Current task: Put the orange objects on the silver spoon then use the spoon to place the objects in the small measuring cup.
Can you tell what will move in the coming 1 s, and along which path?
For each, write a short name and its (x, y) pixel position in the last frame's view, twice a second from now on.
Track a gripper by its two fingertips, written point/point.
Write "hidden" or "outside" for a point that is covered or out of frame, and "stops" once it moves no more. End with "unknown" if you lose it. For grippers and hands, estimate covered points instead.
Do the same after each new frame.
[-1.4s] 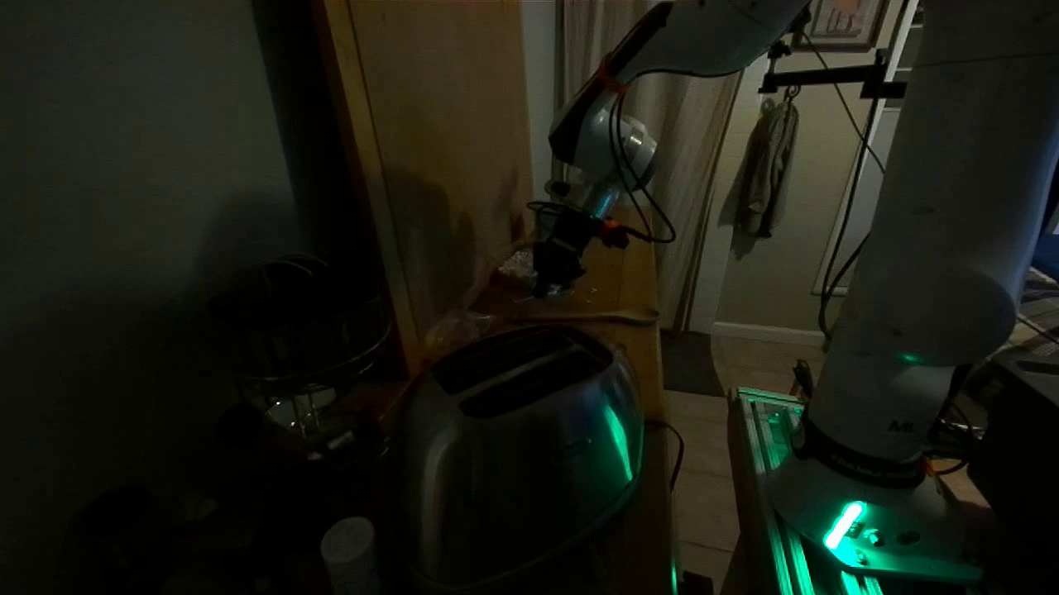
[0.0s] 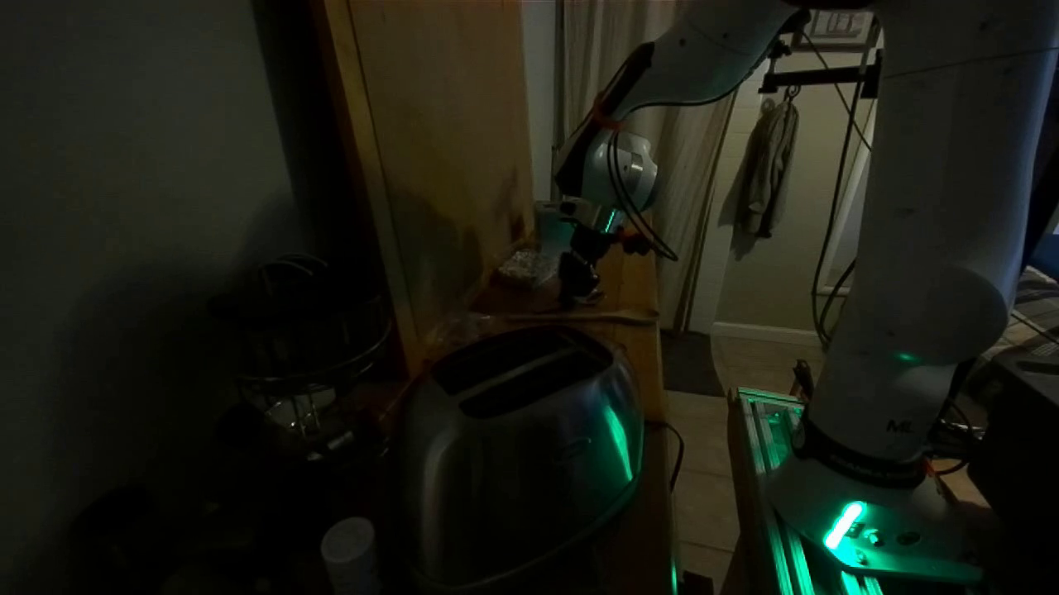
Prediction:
gripper: (563, 301)/(569, 308) (557, 282)/(573, 299) (552, 242)/(571, 263)

